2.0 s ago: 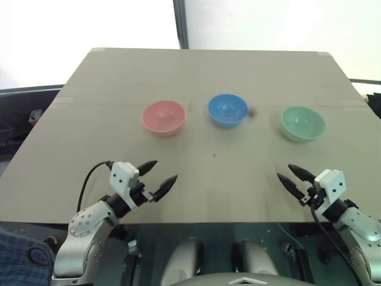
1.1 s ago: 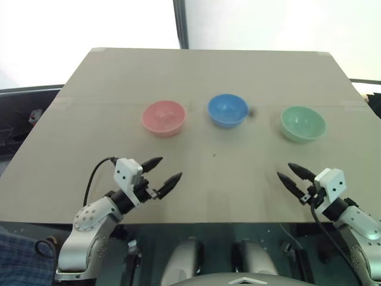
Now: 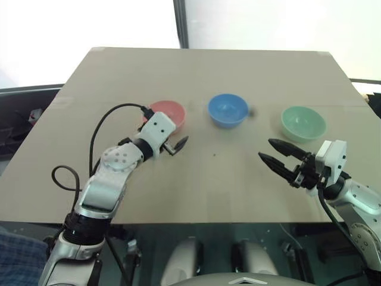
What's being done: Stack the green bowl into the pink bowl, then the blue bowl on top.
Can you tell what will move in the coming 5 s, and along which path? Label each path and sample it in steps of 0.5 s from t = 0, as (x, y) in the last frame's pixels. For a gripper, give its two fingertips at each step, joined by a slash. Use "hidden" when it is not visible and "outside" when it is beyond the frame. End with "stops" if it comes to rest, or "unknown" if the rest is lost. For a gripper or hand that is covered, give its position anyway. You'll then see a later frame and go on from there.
pink bowl: (164, 118) (164, 118) (161, 117) (168, 119) (178, 117) (214, 146) (215, 152) stops
green bowl: (303, 124) (303, 124) (303, 124) (303, 124) (303, 124) (303, 124) (303, 124) (303, 124) (304, 123) (305, 123) (276, 127)
left gripper: (167, 121)/(188, 136) (168, 126)/(187, 141) (180, 133)/(185, 137) (186, 132)/(190, 135) (190, 134)/(193, 137) (221, 166)/(223, 171) (229, 159)/(230, 182) (201, 136)/(207, 157) (182, 130)/(189, 152) (170, 131)/(179, 153) (163, 133)/(172, 155)
right gripper: (268, 139)/(258, 153) (268, 136)/(258, 149) (270, 138)/(260, 152) (270, 138)/(260, 152) (271, 139)/(261, 153) (274, 139)/(263, 153) (275, 139)/(264, 153) (296, 127)/(285, 139) (298, 125)/(288, 135) (293, 132)/(286, 141) (267, 142)/(264, 147)

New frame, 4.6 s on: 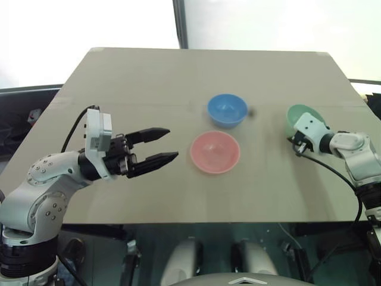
pink bowl: (215, 152) (214, 152) (214, 153) (211, 148) (210, 148) (209, 148) (209, 148) (207, 148) (209, 148) stops
green bowl: (305, 123) (269, 128) (232, 134) (213, 148) (210, 148) (209, 149) (208, 148) (206, 148) (209, 148) (211, 147) (211, 146)
blue bowl: (228, 110) (227, 110) (227, 110) (224, 110) (224, 110) (223, 110) (224, 105) (223, 87) (211, 105) (210, 128) (211, 134)
left gripper: (170, 130)/(179, 153) (162, 133)/(170, 155) (153, 136)/(161, 157) (149, 136)/(158, 157) (149, 136)/(157, 157) (148, 136)/(156, 157) (145, 138)/(154, 159) (145, 139)/(154, 160) (144, 127)/(153, 148) (141, 127)/(151, 146) (138, 136)/(149, 154)
right gripper: (291, 134)/(287, 139) (261, 144)/(258, 149) (230, 155)/(229, 160) (213, 129)/(214, 156) (230, 89)/(224, 114) (227, 115)/(224, 127) (222, 119)/(221, 125) (223, 109)/(221, 113) (210, 118)/(211, 129) (230, 130)/(228, 147) (266, 132)/(257, 154)

